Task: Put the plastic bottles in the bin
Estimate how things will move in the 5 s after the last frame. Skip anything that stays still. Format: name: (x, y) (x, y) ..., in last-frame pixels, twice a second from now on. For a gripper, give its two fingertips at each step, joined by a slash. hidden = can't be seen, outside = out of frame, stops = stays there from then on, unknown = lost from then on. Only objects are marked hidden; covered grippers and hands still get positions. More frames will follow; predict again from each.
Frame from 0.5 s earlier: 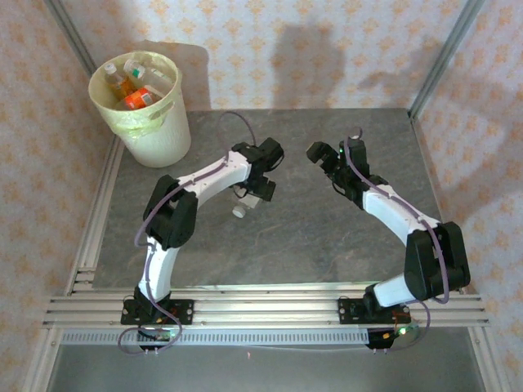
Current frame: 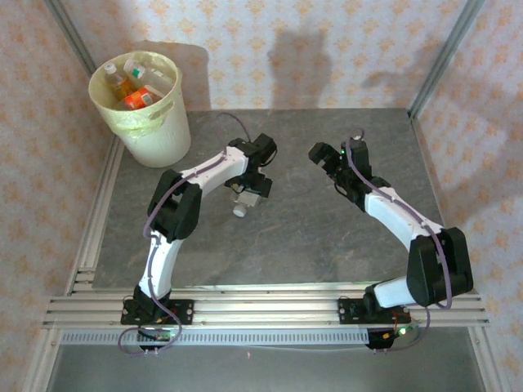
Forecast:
clear bottle with white cap: (248, 194) hidden hidden hidden hidden hidden (129, 96) stops
robot's left gripper: (236, 186)/(261, 193) (236, 172)/(257, 176) (176, 98)/(203, 92) (123, 70)/(144, 52) (113, 90)/(130, 65) (111, 89)/(127, 59) (138, 82)/(160, 56) (137, 135)/(168, 120) (135, 186)/(163, 175) (150, 168)/(177, 160) (148, 179)/(177, 173)
robot's right gripper: (315, 150)/(335, 167) (318, 149)/(338, 165) (321, 148)/(343, 163) (324, 154)/(346, 168) (329, 157)/(353, 171) (330, 158)/(353, 171) (339, 157)/(363, 172) (380, 167)/(407, 184) (385, 186)/(411, 202) (369, 179)/(397, 189) (364, 179)/(392, 187)

